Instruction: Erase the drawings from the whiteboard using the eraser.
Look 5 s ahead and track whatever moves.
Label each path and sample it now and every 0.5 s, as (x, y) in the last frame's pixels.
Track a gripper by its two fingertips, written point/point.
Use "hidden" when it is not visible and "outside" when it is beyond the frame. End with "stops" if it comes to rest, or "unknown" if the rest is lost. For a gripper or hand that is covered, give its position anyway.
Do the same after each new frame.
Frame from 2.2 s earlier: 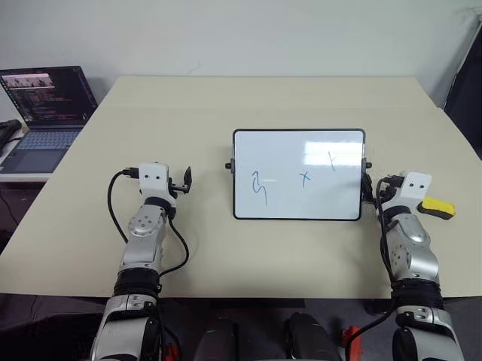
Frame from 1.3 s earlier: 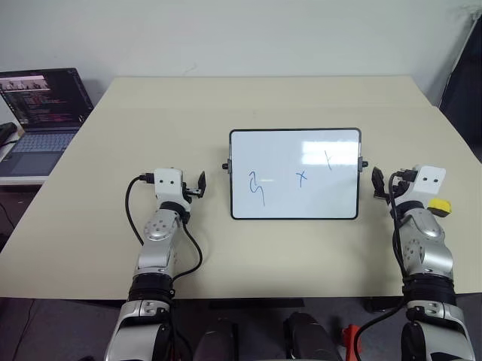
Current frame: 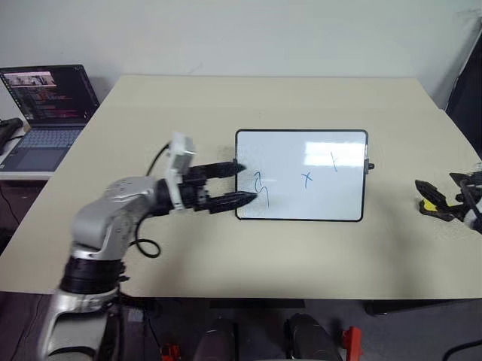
yellow and black eraser: (435, 207) (435, 207) (435, 207) (434, 206) (431, 208) (431, 201) (403, 189) (359, 171) (313, 151) (282, 155) (266, 163)
left gripper: (246, 167)/(258, 196) (271, 180)/(281, 212) (279, 191)/(290, 224) (283, 198)/(294, 232) (282, 198)/(294, 232) (278, 197)/(289, 230) (218, 184)/(232, 213) (199, 171)/(216, 201) (194, 159)/(213, 191) (194, 162)/(212, 193) (193, 164)/(212, 194)
right gripper: (415, 180)/(450, 174) (420, 195)/(449, 182) (417, 206)/(440, 189) (415, 213)/(433, 195) (420, 212)/(432, 201) (426, 202)/(435, 194) (399, 193)/(408, 181) (354, 177)/(363, 162) (307, 159)/(316, 142) (276, 162)/(283, 146) (261, 171)/(266, 155)

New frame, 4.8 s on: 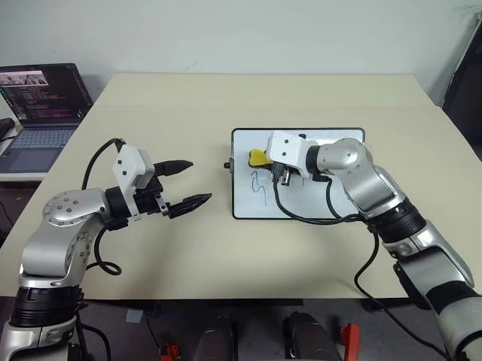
yellow and black eraser: (266, 159) (265, 177) (264, 200) (267, 219) (299, 183) (355, 188) (366, 186) (360, 181) (325, 166) (294, 151) (304, 162)
left gripper: (194, 164)/(212, 194) (193, 164)/(212, 194) (193, 164)/(212, 194) (192, 169)/(211, 198) (199, 166)/(216, 197) (210, 168)/(225, 201) (213, 169)/(228, 203) (214, 166)/(228, 201) (216, 165)/(230, 199) (216, 171)/(230, 205) (215, 174)/(230, 208)
right gripper: (261, 166)/(267, 150) (261, 184)/(266, 169) (260, 206)/(266, 192) (263, 224)/(268, 211) (292, 191)/(299, 173) (348, 195)/(357, 178) (359, 192)/(368, 176) (354, 188)/(363, 172) (318, 173)/(327, 157) (291, 158)/(297, 142) (301, 169)/(307, 154)

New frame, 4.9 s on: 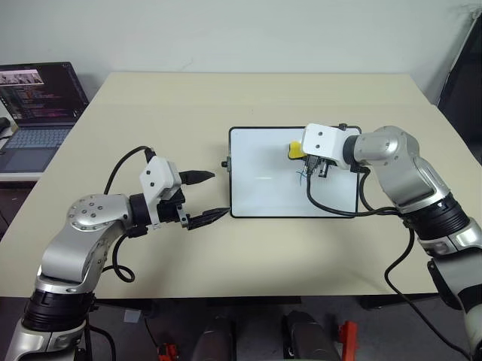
yellow and black eraser: (306, 151) (297, 205) (338, 196) (378, 187) (380, 177) (353, 153) (342, 139) (331, 147) (318, 160) (356, 151) (421, 198)
left gripper: (215, 174)/(230, 208) (215, 172)/(230, 207) (215, 169)/(230, 203) (214, 165)/(229, 200) (214, 164)/(229, 199) (217, 164)/(231, 199) (216, 166)/(231, 200) (217, 165)/(232, 200) (218, 164)/(233, 199) (226, 165)/(240, 200) (242, 174)/(254, 209)
right gripper: (303, 159)/(308, 143) (295, 211)/(300, 197) (333, 203)/(340, 187) (371, 194)/(380, 178) (374, 184)/(383, 168) (346, 160)/(355, 144) (338, 147)/(345, 130) (327, 155)/(334, 139) (313, 167)/(321, 151) (352, 157)/(362, 143) (416, 200)/(426, 193)

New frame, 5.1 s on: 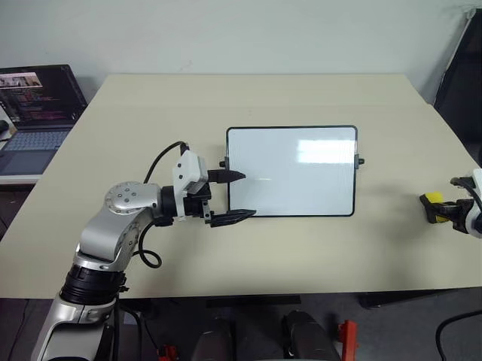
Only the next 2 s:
left gripper: (246, 176)/(257, 211) (243, 170)/(255, 205) (214, 149)/(236, 177) (164, 159)/(196, 166) (175, 183)/(206, 187)
right gripper: (429, 209)/(439, 203) (419, 201)/(440, 198) (402, 180)/(433, 177) (371, 184)/(399, 184) (359, 189)/(387, 192)

